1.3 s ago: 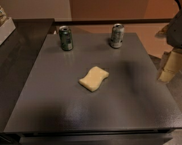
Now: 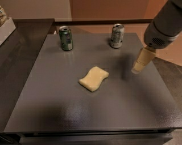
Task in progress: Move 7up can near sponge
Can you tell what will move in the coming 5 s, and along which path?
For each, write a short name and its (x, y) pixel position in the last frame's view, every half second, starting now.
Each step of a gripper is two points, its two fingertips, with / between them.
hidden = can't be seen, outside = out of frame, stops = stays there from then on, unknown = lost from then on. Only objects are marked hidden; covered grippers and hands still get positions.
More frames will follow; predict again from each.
silver 7up can: (117, 36) (117, 36) (117, 36) (117, 36) (117, 36) (117, 36) (118, 34) (118, 33) (117, 35) (116, 39) (115, 46)
robot gripper with tan fingers: (135, 72)/(134, 65) (127, 61)/(127, 53) (119, 49)/(119, 42) (113, 41)/(113, 34) (109, 38)/(111, 31) (110, 36)/(112, 31) (112, 34)/(113, 30) (112, 33)/(114, 29) (111, 35)/(113, 30) (110, 40)/(111, 35) (108, 47)/(110, 42)

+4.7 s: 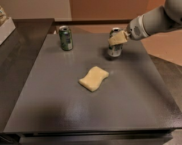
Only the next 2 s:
silver 7up can: (115, 42) (113, 48) (111, 52) (111, 55) (112, 56)
robot gripper with tan fingers: (109, 43)/(111, 38) (107, 49)/(109, 44) (105, 54)/(107, 48) (104, 57)/(106, 51) (103, 57)/(106, 51)

